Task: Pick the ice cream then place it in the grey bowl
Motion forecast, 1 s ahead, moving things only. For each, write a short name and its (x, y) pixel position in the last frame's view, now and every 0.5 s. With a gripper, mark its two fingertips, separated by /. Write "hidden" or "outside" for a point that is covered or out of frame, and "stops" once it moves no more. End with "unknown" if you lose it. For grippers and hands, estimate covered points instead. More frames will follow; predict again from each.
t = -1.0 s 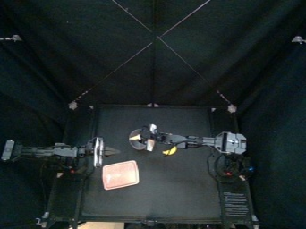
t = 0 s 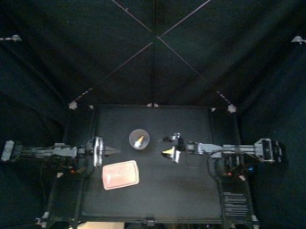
right gripper: (160, 153)/(158, 141) (182, 164)/(181, 152) (183, 165)/(182, 152)

